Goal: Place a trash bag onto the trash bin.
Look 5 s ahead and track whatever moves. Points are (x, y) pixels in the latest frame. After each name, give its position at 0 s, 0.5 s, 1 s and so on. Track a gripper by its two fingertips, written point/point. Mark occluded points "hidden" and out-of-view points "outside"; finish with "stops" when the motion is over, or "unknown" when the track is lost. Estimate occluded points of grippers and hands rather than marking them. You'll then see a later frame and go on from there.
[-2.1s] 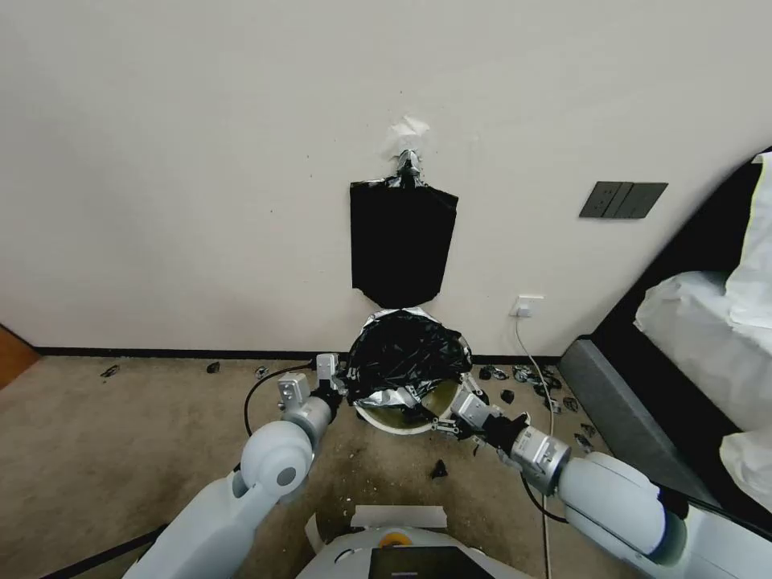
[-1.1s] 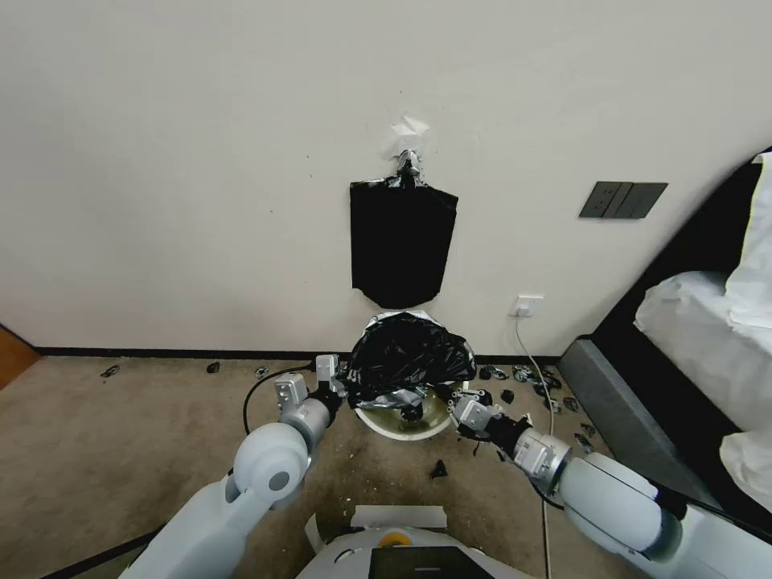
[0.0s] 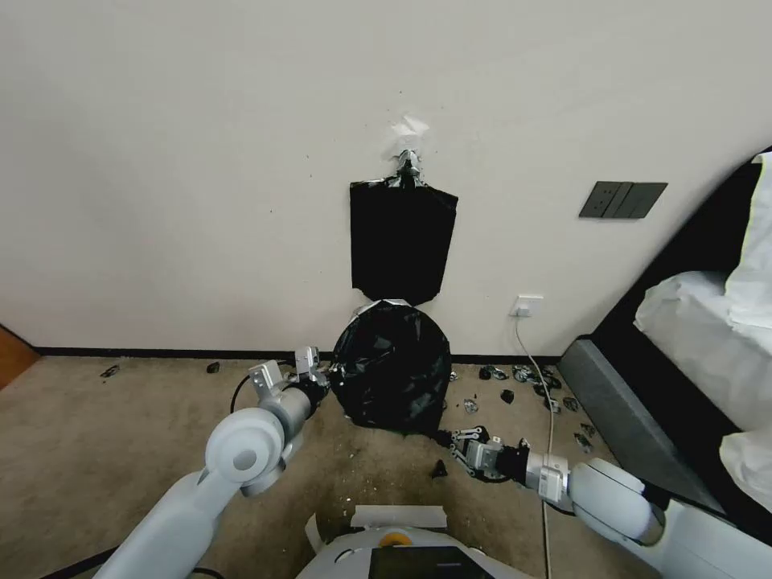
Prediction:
black trash bag: (391, 368) (401, 381) (393, 380) (397, 387) (401, 394) (405, 400) (408, 401) (412, 404) (412, 405) (406, 403) (400, 400)
pale green trash bin: (392, 369) (401, 385) (393, 384) (397, 390) (401, 396) (405, 403) (408, 405) (411, 407) (411, 408) (405, 405) (399, 402)
robot's left gripper: (348, 362)/(349, 361) (357, 379)/(357, 379) (351, 377)/(352, 377) (331, 364)/(331, 364) (355, 372)/(355, 372) (364, 372)/(365, 372) (367, 370)/(367, 370) (369, 370)/(369, 370) (377, 372)/(378, 373) (380, 377)/(380, 378) (366, 379)/(366, 379)
robot's right gripper: (427, 433)/(427, 433) (438, 432)/(438, 432) (437, 439)/(434, 446) (430, 412)/(412, 448) (440, 319)/(413, 333) (444, 334)/(425, 342) (436, 334)/(428, 336) (429, 342)/(429, 342) (433, 356)/(433, 357) (439, 359)/(437, 360) (459, 331)/(444, 343)

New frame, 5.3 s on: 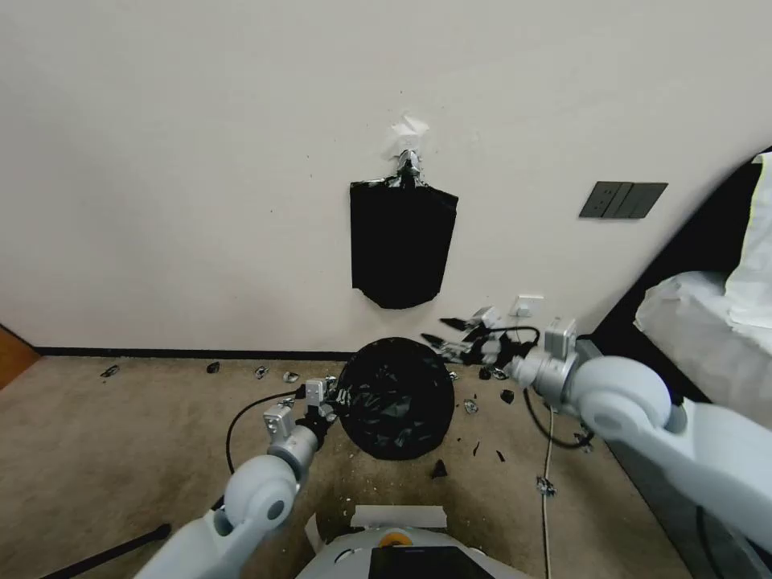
black trash bag: (396, 398) (394, 391) (403, 396) (409, 401) (416, 406) (421, 410) (424, 414) (427, 418) (426, 419) (420, 419) (413, 422)
pale green trash bin: (396, 400) (394, 394) (403, 398) (409, 403) (415, 408) (420, 413) (423, 417) (426, 420) (425, 420) (418, 421) (412, 425)
robot's left gripper: (353, 378)/(353, 378) (354, 371)/(355, 371) (361, 373)/(361, 373) (366, 376)/(367, 376) (372, 381)/(372, 381) (376, 386)/(377, 386) (377, 390)/(377, 390) (378, 391)/(379, 391) (380, 393)/(380, 393) (370, 398)/(371, 398) (367, 412)/(367, 412)
robot's right gripper: (433, 325)/(416, 340) (417, 372)/(417, 372) (404, 378)/(404, 378) (400, 389)/(400, 389) (405, 393)/(405, 393) (407, 395)/(407, 395) (414, 398)/(414, 398) (416, 400)/(415, 400) (417, 402)/(417, 402) (417, 397)/(408, 402) (436, 396)/(407, 415)

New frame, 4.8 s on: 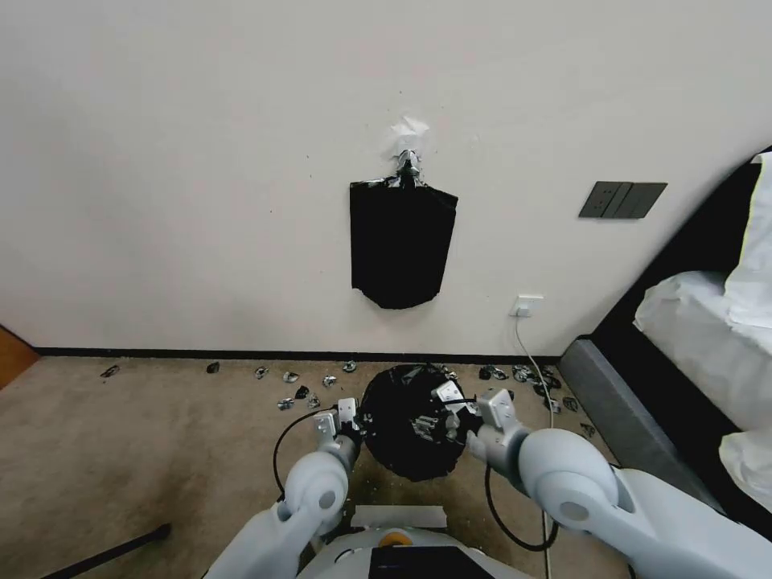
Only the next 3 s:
robot's left gripper: (370, 412)/(370, 412) (369, 416)/(369, 416) (369, 417)/(378, 416) (357, 397)/(385, 396) (275, 374)/(316, 375) (251, 402)/(299, 401) (255, 404)/(302, 402)
robot's right gripper: (425, 398)/(404, 413) (440, 394)/(405, 417) (445, 392)/(410, 413) (458, 383)/(422, 399) (497, 389)/(459, 393) (524, 391)/(479, 392) (526, 390)/(480, 391)

